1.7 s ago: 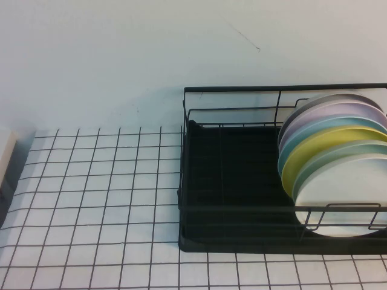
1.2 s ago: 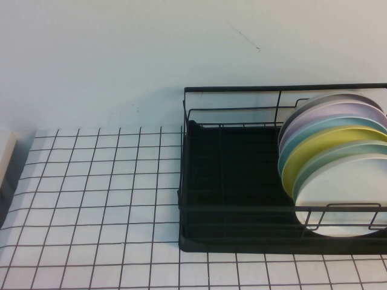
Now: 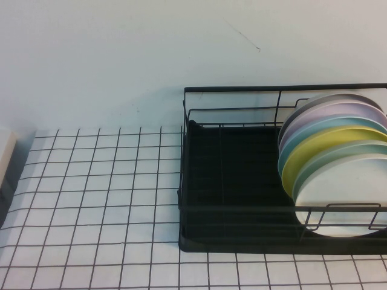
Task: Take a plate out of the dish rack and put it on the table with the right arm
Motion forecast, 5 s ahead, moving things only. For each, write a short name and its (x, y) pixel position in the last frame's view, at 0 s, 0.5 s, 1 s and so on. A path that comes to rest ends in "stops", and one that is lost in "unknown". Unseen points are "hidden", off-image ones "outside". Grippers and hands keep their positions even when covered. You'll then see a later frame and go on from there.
white plate: (353, 195) (353, 195) (353, 195) (353, 195) (353, 195) (353, 195) (353, 195) (353, 195) (353, 195) (351, 195) (362, 179)

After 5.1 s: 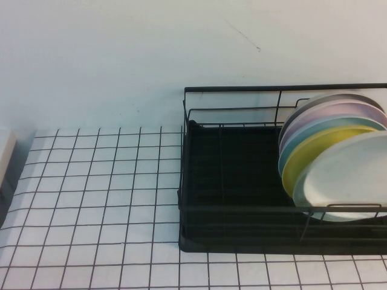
white plate: (365, 175) (386, 161) (327, 288) (318, 288) (305, 286) (296, 287) (294, 289) stops

